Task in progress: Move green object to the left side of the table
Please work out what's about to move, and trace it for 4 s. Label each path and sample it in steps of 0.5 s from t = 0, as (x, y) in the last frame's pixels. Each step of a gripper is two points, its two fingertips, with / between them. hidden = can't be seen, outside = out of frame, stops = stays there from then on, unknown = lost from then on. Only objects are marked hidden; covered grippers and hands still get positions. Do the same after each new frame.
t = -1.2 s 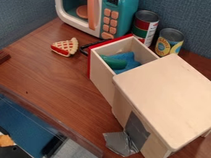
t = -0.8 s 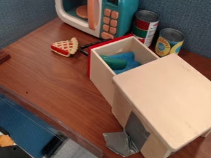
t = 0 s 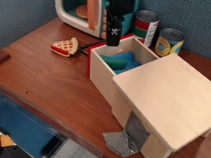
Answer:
green toy cucumber: (112, 62) (113, 62) (115, 65) (118, 67) (120, 69) (117, 61) (101, 44) (63, 26) (37, 43)
black robot gripper: (112, 45)/(115, 31) (124, 54)/(125, 41) (125, 61)/(127, 50) (126, 68)/(128, 59) (127, 75)/(129, 68) (123, 66)/(124, 59) (106, 49)/(107, 41) (66, 30)/(69, 23) (39, 47)/(42, 40)

